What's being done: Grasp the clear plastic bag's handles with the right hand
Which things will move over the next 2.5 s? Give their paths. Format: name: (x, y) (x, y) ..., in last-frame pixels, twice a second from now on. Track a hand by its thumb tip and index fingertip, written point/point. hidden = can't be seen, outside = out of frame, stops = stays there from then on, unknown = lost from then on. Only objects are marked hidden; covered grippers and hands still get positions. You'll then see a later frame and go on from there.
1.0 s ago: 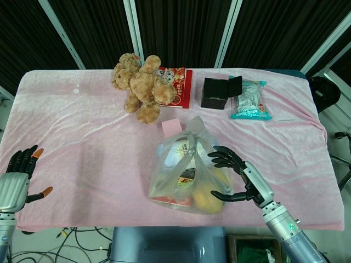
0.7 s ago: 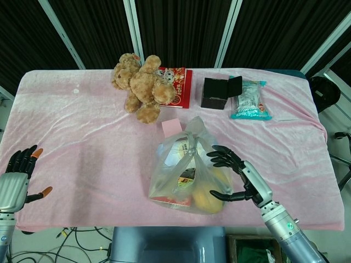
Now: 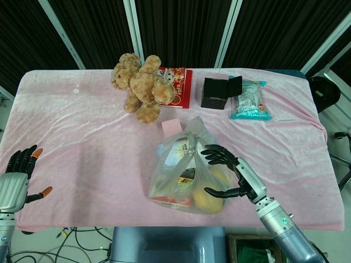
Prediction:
clear plastic bag of groceries: (190, 172) (190, 172) (190, 172) (190, 172) (192, 172) (194, 165)
right robot hand: (205, 189)/(205, 146) (189, 186)/(188, 144) (175, 191)/(173, 142) (166, 179)/(160, 149) (187, 145)/(193, 149) (190, 122)/(196, 126)

